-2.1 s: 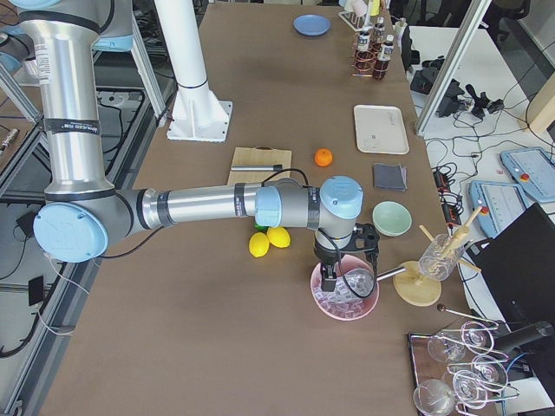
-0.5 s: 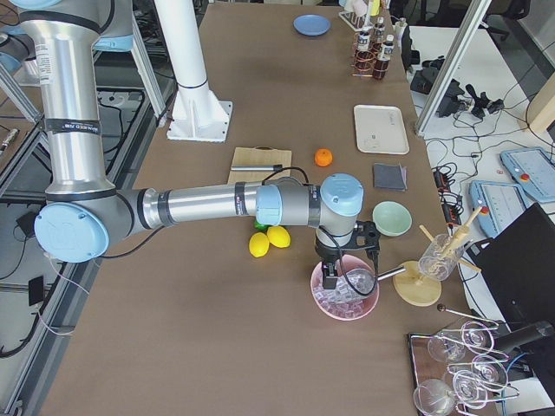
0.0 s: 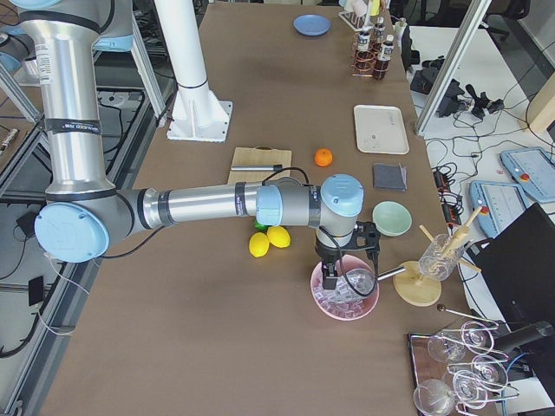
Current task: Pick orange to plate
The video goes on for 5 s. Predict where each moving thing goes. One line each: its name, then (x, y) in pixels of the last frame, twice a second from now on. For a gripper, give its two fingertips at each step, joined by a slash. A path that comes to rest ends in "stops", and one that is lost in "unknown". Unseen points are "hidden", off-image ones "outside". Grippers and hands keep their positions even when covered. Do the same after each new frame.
robot's right gripper: (324, 254)/(326, 285) (323, 253)/(325, 283) (323, 252)/(325, 282) (325, 250)/(328, 280) (326, 248)/(329, 279) (328, 246)/(331, 276) (331, 244)/(335, 274) (331, 243)/(334, 273) (332, 236)/(336, 265) (333, 227)/(339, 256) (333, 218)/(341, 247)

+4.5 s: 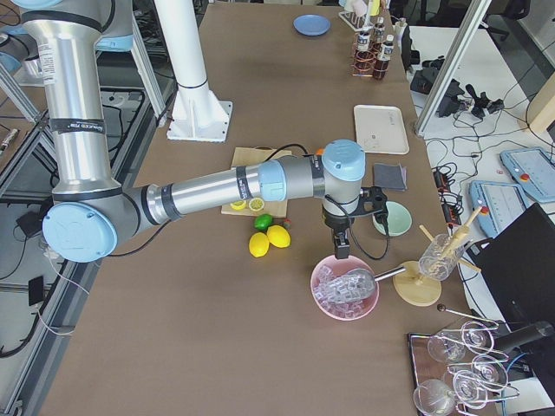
robot's left gripper: outside outside outside outside/(301, 2) (310, 1)/(309, 8) (310, 6)/(309, 12) (306, 7)/(306, 14) (301, 12)/(301, 17) (297, 15)/(298, 20) (298, 16)/(299, 20) (299, 19)/(299, 23)
robot's right gripper: (334, 226)/(339, 255) (333, 218)/(341, 246) (330, 219)/(339, 247) (331, 218)/(340, 245) (337, 212)/(343, 239) (338, 210)/(344, 236) (338, 208)/(345, 234) (340, 206)/(347, 231) (346, 202)/(353, 228) stops

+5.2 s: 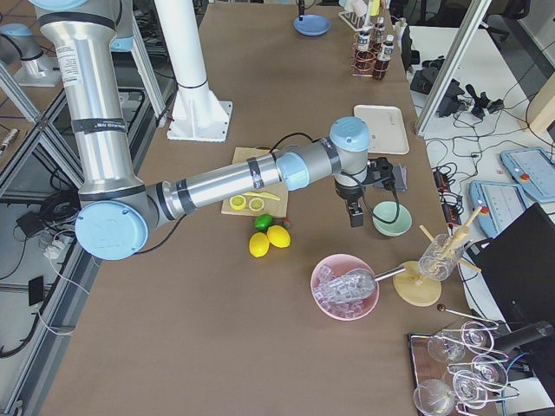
blue plate: (311, 25) (316, 23) (322, 21) (327, 19) (321, 46) (315, 73) (309, 100) (306, 110) (303, 120) stops
robot's left gripper: (298, 19)/(299, 23) (298, 22)/(298, 22) (305, 20)/(305, 21) (320, 14)/(320, 14) (322, 22)/(322, 22) (318, 59)/(318, 59) (304, 88)/(304, 88) (292, 102)/(292, 102) (297, 102)/(297, 103) (310, 85)/(313, 89) (326, 60)/(328, 63)
robot's right gripper: (347, 200)/(355, 225) (347, 200)/(354, 225) (347, 201)/(354, 227) (347, 203)/(354, 228) (348, 210)/(354, 234) (346, 220)/(351, 244) (349, 206)/(351, 231) (345, 158)/(343, 180) (336, 141)/(332, 160) (326, 139)/(322, 156) (326, 140)/(322, 156)

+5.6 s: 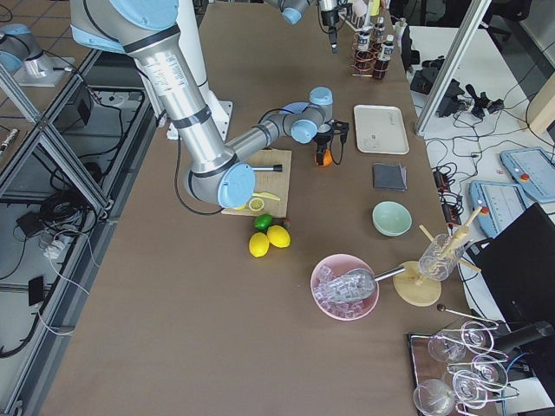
orange: (323, 157) (327, 145) (325, 134) (313, 124) (301, 114) stops
robot's left gripper: (334, 50)/(334, 55) (335, 49)/(335, 53) (340, 41)/(340, 45) (350, 24)/(350, 28) (353, 16)/(354, 19) (353, 15)/(353, 19) (354, 11)/(354, 15) outside/(345, 1) outside outside outside
robot's right gripper: (324, 149)/(321, 165) (326, 150)/(323, 162) (321, 123)/(319, 135) (299, 111)/(297, 122) (297, 109)/(296, 120) (302, 111)/(301, 123) (306, 106)/(304, 120) (315, 129)/(316, 143) (326, 167)/(330, 185) (330, 223)/(338, 249) (319, 246)/(324, 277)

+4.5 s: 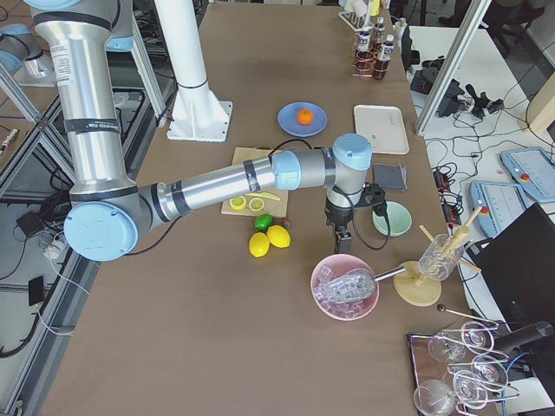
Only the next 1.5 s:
robot's right gripper: (330, 226)/(337, 252) (318, 247)/(323, 277) (314, 249)/(317, 280) (315, 250)/(318, 281)

